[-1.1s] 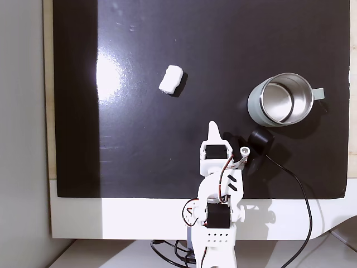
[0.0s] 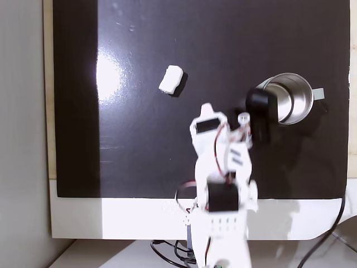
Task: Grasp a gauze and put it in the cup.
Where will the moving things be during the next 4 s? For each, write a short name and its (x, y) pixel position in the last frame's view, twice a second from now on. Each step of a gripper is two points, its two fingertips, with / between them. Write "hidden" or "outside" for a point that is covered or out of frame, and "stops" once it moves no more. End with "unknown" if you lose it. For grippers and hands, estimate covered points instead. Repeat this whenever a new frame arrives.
white gauze roll: (171, 80) (171, 80) hidden hidden hidden hidden hidden hidden (281, 111)
gripper: (202, 100)/(202, 100) (197, 78)/(216, 65) (178, 81)/(195, 65) (171, 84)/(182, 73) (171, 82)/(173, 80) (213, 49)/(218, 47) (309, 78)/(315, 77) (290, 100)/(295, 99) (278, 107)/(296, 103)

